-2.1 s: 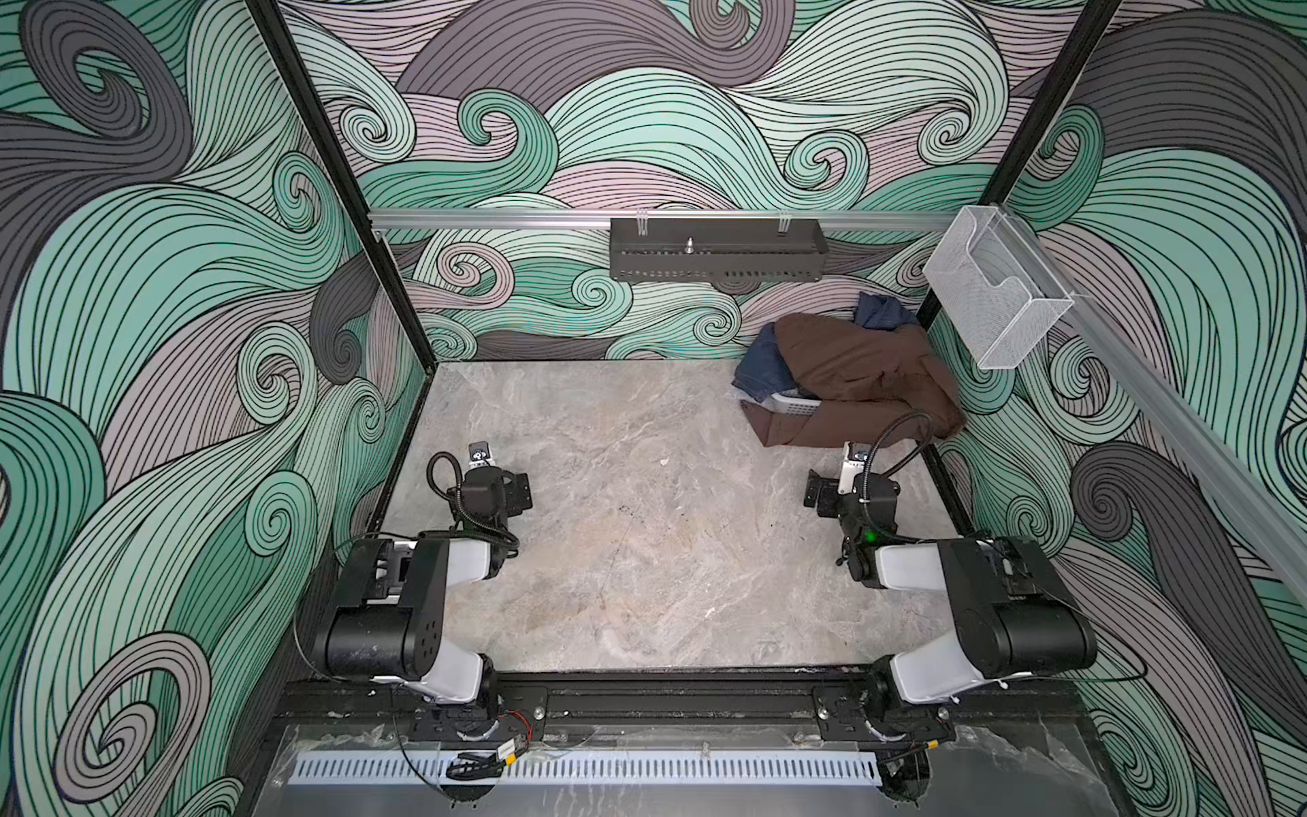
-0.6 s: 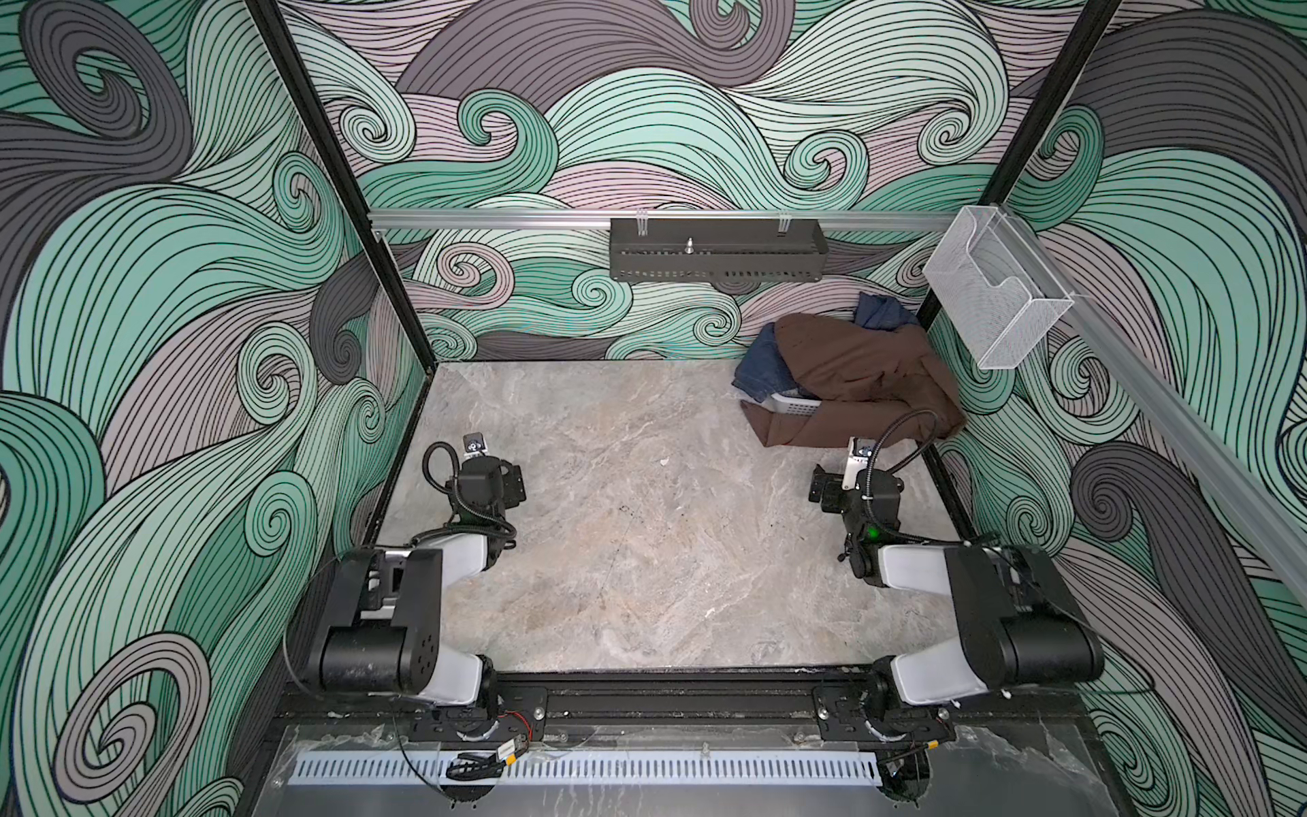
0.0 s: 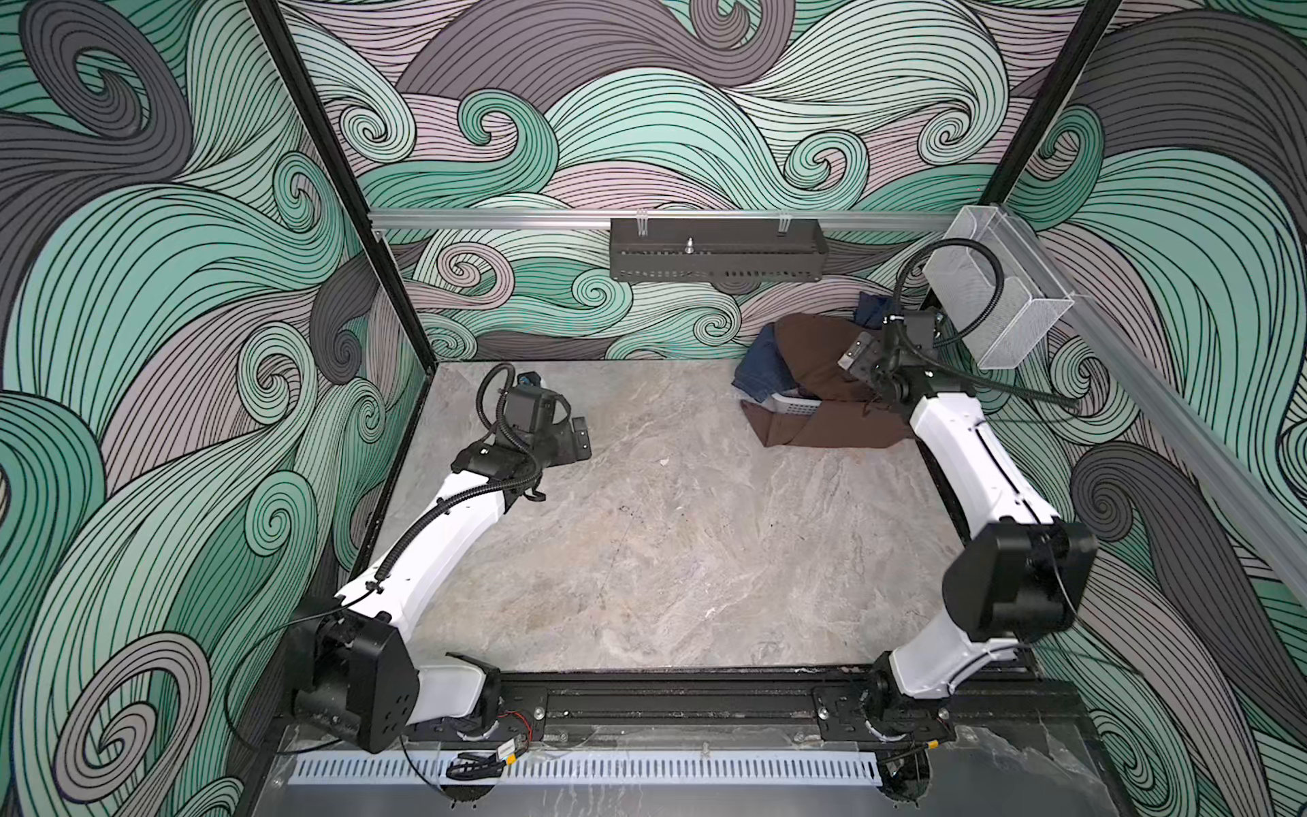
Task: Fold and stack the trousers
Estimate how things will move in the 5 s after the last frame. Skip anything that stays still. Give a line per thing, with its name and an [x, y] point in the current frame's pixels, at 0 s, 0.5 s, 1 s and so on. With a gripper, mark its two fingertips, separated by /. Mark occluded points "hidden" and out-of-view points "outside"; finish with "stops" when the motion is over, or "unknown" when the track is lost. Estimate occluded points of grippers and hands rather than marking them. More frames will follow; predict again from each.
brown trousers: [858, 382] [858, 382] [857, 382] [858, 376] [847, 357] [754, 387] [660, 417] [707, 474] [712, 491] stops
left gripper: [584, 419]/[590, 458] [600, 447]/[607, 482] [602, 449]/[606, 484] [593, 446]/[597, 483] [560, 445]/[567, 484] [513, 465]/[521, 513] [465, 484]/[475, 542] [476, 488]/[482, 545] [527, 495]/[532, 541] [579, 505]/[586, 536] [605, 519]/[611, 534]
right gripper: [843, 364]/[868, 384] [843, 374]/[868, 396] [848, 370]/[866, 387] [868, 352]/[874, 358] [882, 285]/[885, 294] [776, 313]/[778, 323] [671, 340]/[671, 352] [735, 386]/[735, 396] [780, 448]/[778, 474] [819, 491]/[815, 530] [780, 498]/[779, 538]

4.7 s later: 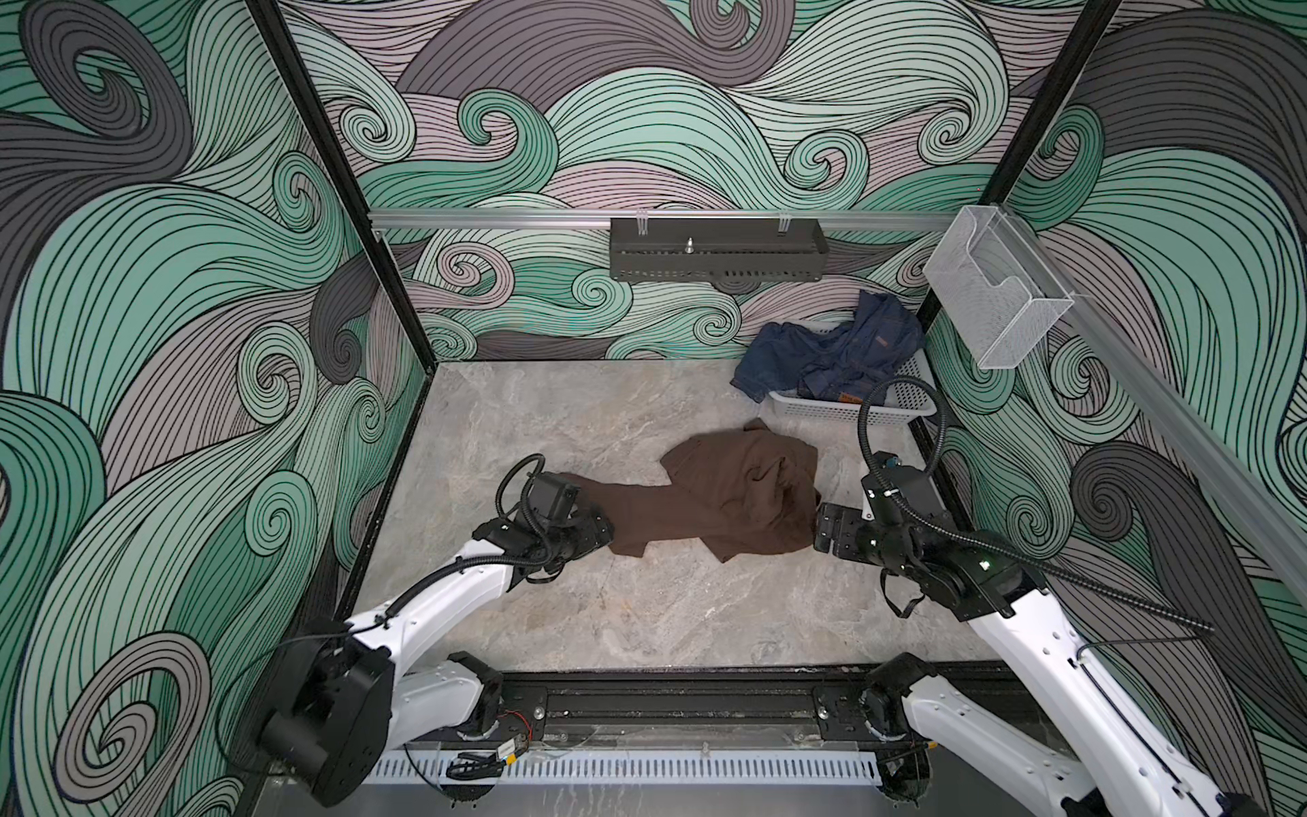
brown trousers: [715, 496] [715, 496] [701, 501] [685, 507] [675, 510] [672, 511] [685, 495] [700, 491] [687, 489] [700, 493] [713, 498]
left gripper: [600, 515]/[609, 537] [609, 523]/[613, 531] [584, 503]/[587, 511] [564, 500]/[566, 509] [551, 505]/[553, 513] [542, 509]/[544, 517] [517, 486]/[518, 494] [495, 449]/[495, 457] [456, 413]/[456, 422] [430, 406]/[430, 415] [404, 399]/[404, 409]
right gripper: [819, 509]/[815, 547] [745, 488]/[747, 529] [704, 465]/[714, 495] [655, 455]/[670, 479] [624, 471]/[639, 492] [632, 467]/[641, 480] [740, 436]/[743, 444] [846, 440]/[846, 449] [905, 457]/[906, 465] [929, 465]/[930, 474] [953, 473]/[954, 483]

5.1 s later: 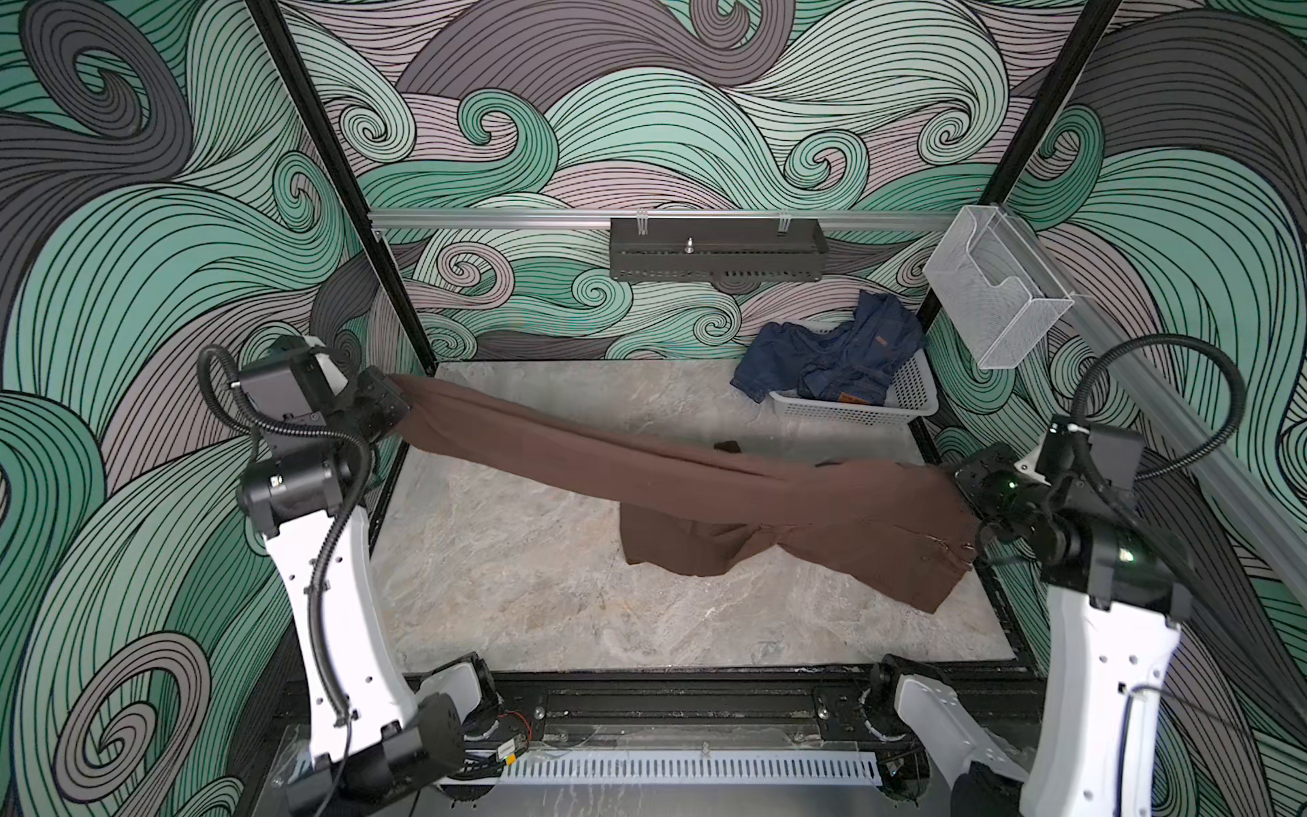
brown trousers: [715, 498] [715, 496] [715, 494] [715, 494] [715, 494] [715, 494] [686, 520] [674, 529] [667, 520] [654, 515] [653, 513]
left gripper: [400, 398]/[400, 408] [438, 374]/[444, 392] [476, 349]/[488, 376] [568, 476]/[576, 498] [627, 524]/[635, 550] [637, 533]/[639, 542] [613, 499]/[615, 508] [582, 445]/[584, 454] [565, 412]/[571, 431] [584, 498]/[592, 523] [620, 526]/[625, 546]
right gripper: [956, 474]/[958, 484] [919, 440]/[932, 464] [882, 406]/[907, 443] [869, 506]/[909, 560] [857, 543]/[901, 604] [858, 549]/[901, 612] [861, 548]/[902, 601] [846, 549]/[895, 604] [815, 575]/[872, 633] [797, 599]/[841, 651] [800, 599]/[813, 619]

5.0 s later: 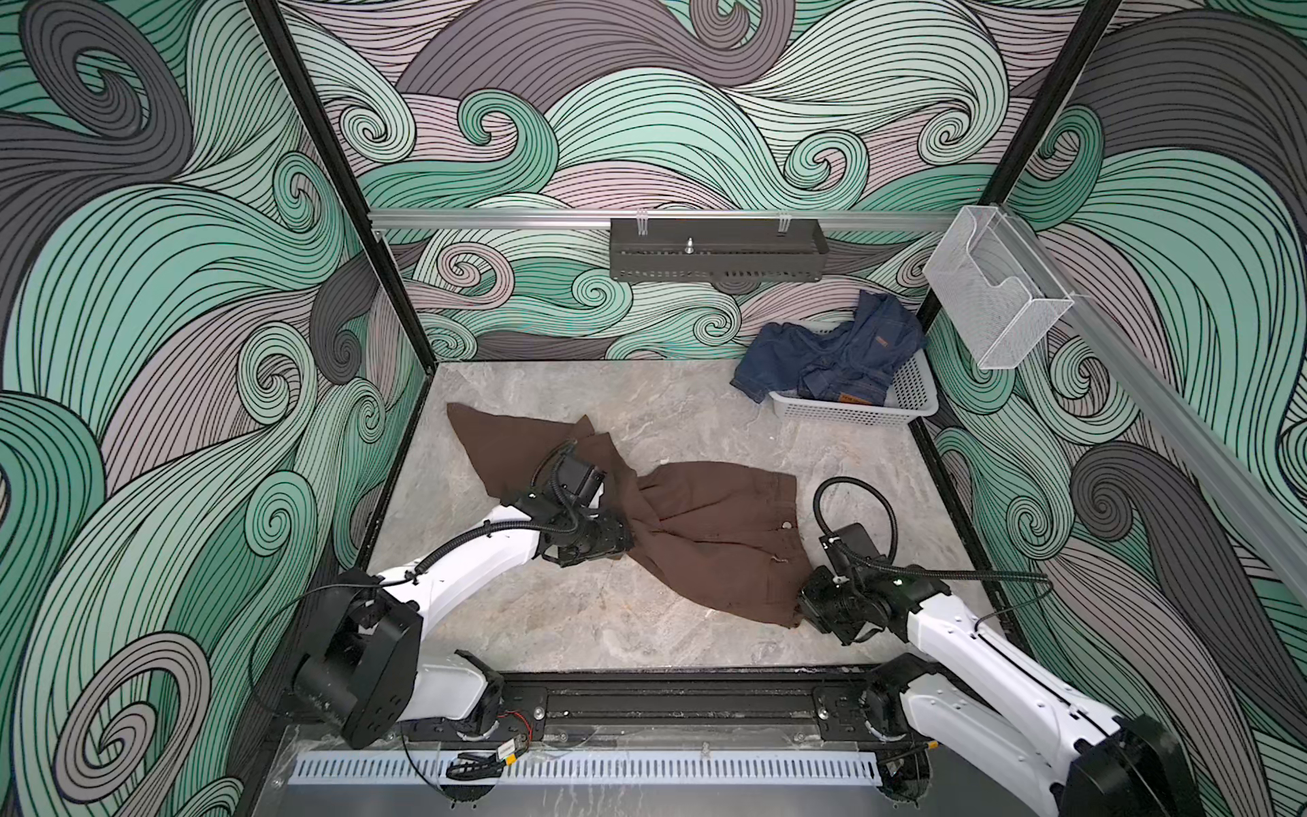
left gripper: [623, 527]/[627, 547] [617, 510]/[619, 521] [536, 468]/[537, 476] [507, 432]/[506, 440] [511, 398]/[508, 406] [512, 397]/[477, 415] [503, 433]/[462, 457] [495, 435]/[460, 458] [481, 447]/[466, 459] [451, 424]/[447, 432] [401, 420]/[400, 428]
right gripper: [801, 598]/[811, 617] [816, 574]/[820, 586] [866, 547]/[868, 557] [892, 536]/[894, 546] [896, 534]/[898, 544] [898, 528]/[902, 538] [899, 523]/[903, 533] [893, 521]/[897, 531] [891, 521]/[895, 531] [893, 515]/[897, 526] [905, 511]/[908, 522]

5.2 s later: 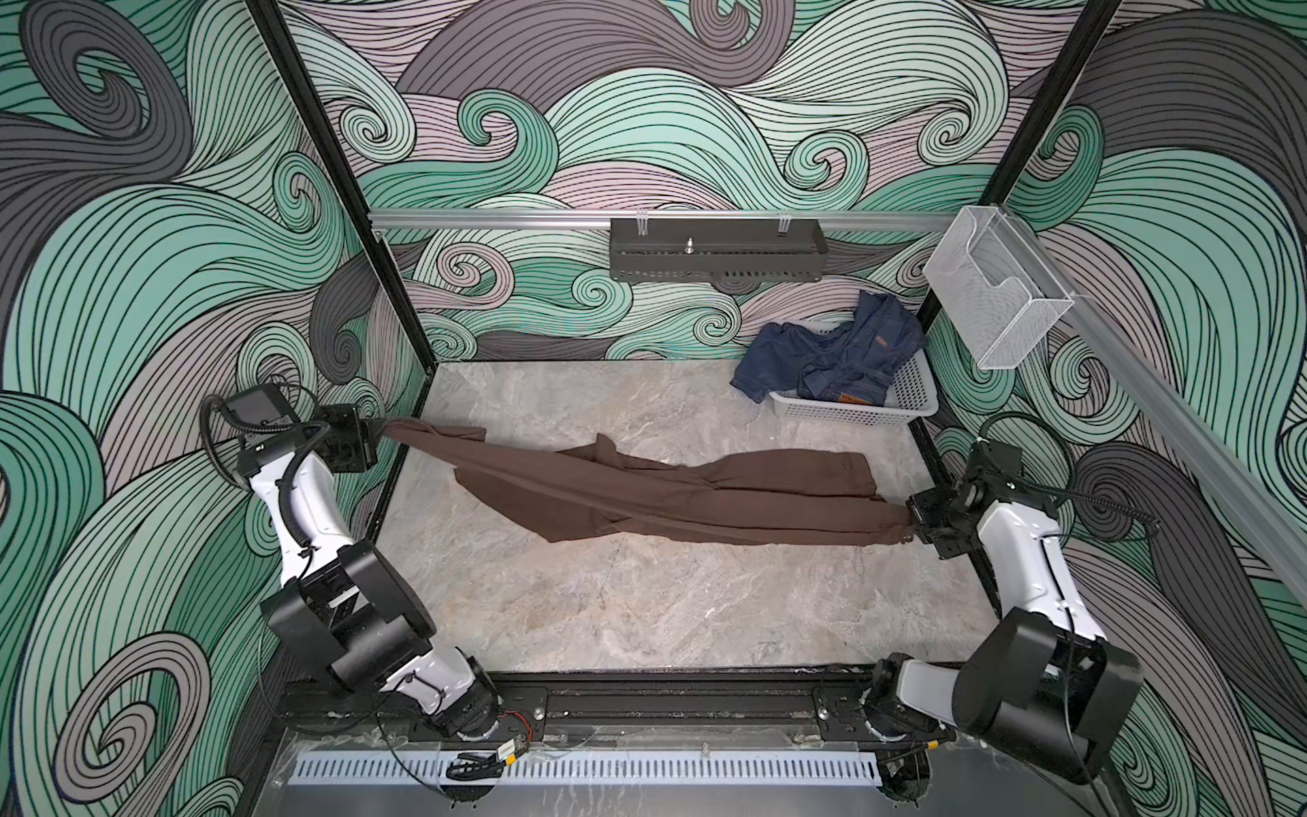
brown trousers: [656, 494] [656, 502] [664, 515] [674, 523] [674, 523] [674, 521] [677, 511] [683, 518] [666, 478] [628, 420] [694, 516]
left gripper: [382, 425]/[382, 433] [366, 445]/[366, 453] [366, 484]/[366, 492] [374, 500]/[374, 509] [372, 498]/[372, 507] [371, 499]/[371, 508] [366, 507]/[366, 515] [385, 500]/[385, 509] [385, 409]/[385, 418] [339, 377]/[339, 386] [375, 530]/[375, 539]
right gripper: [911, 511]/[913, 521] [911, 515]/[913, 526] [907, 517]/[909, 527] [884, 539]/[913, 594] [874, 570]/[905, 623] [885, 567]/[891, 584] [925, 542]/[926, 553] [905, 522]/[907, 533] [903, 437]/[904, 447] [961, 432]/[961, 442] [932, 551]/[932, 561]

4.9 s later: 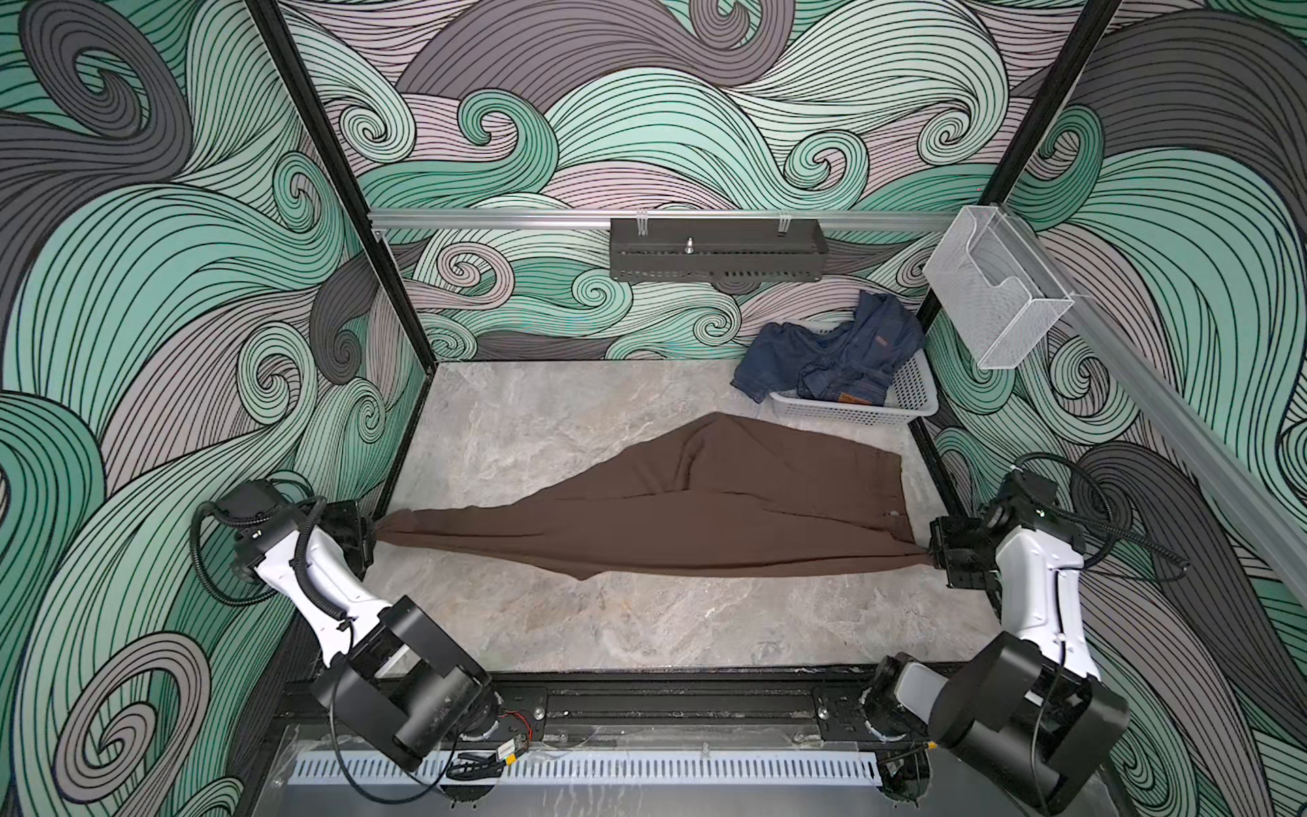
brown trousers: [694, 513] [693, 531] [690, 549] [690, 549] [690, 549] [690, 549] [691, 548] [696, 528] [695, 518] [694, 513] [698, 523]
left gripper: [374, 525]/[374, 533] [382, 550]/[382, 560] [376, 517]/[372, 576] [482, 447]/[455, 494] [533, 455]/[500, 490] [563, 477]/[532, 500] [553, 487]/[545, 491] [547, 438]/[538, 442] [536, 396]/[528, 400] [537, 349]/[529, 354] [586, 386]/[578, 390]
right gripper: [931, 547]/[931, 558] [933, 566]/[935, 576] [929, 537]/[952, 613] [811, 527]/[854, 576] [786, 554]/[833, 598] [784, 562]/[831, 603] [784, 562]/[831, 602] [784, 560]/[829, 600] [784, 558]/[829, 600] [786, 565]/[831, 604] [790, 572]/[837, 611]

